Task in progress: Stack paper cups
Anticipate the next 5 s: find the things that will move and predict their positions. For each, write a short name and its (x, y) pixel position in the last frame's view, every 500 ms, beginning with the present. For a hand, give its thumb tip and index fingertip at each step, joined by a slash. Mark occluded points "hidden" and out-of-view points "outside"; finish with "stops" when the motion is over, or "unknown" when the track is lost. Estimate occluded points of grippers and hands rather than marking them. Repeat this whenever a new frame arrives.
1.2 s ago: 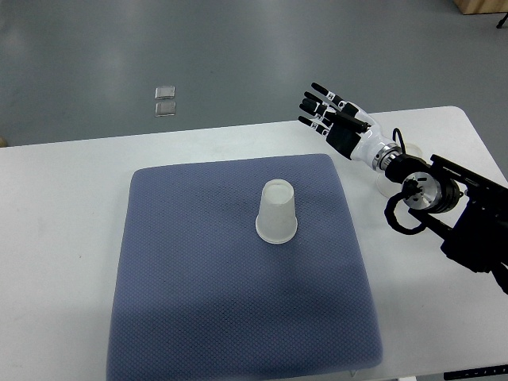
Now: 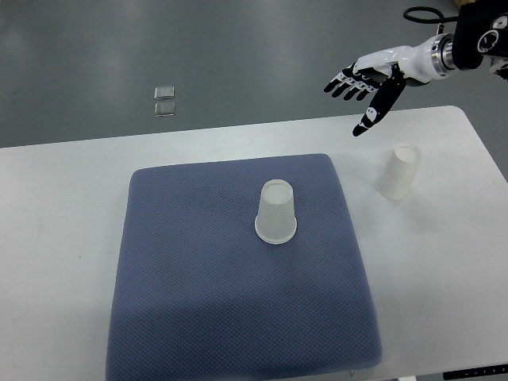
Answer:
white paper cup: (398, 173) (398, 173) (398, 173) (398, 173) (398, 173) (398, 173) (398, 174) (398, 174) (398, 145) (392, 82) (327, 80)
black and white robot hand: (354, 134)/(325, 90) (380, 134)/(351, 93) (407, 135)/(377, 96) (426, 138)/(397, 102) (417, 153)/(392, 119) (409, 169)/(388, 135) (410, 173)/(392, 144) (404, 176)/(389, 154) (402, 144)/(388, 127) (399, 78)/(378, 63) (335, 76)/(311, 60)

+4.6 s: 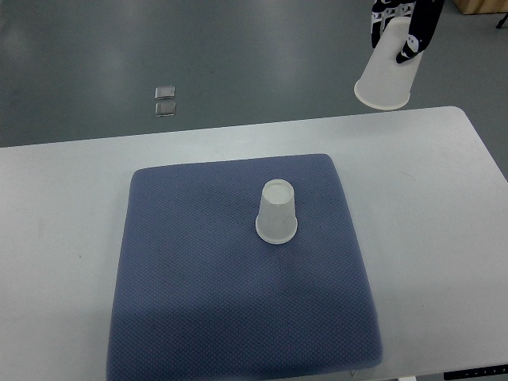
white paper cup: (390, 66) (311, 83) (270, 141) (283, 168) (280, 167) (281, 178) (278, 181) (275, 185) (276, 196) (277, 209) (277, 209)
black and white robot hand: (398, 61)/(375, 46) (319, 80)/(294, 64) (273, 139)/(252, 124) (286, 166)/(265, 152) (283, 165)/(264, 151) (284, 176)/(264, 162) (282, 181)/(261, 164) (280, 187)/(257, 165) (264, 194)/(232, 158) (271, 195)/(237, 153) (256, 133)/(248, 83)

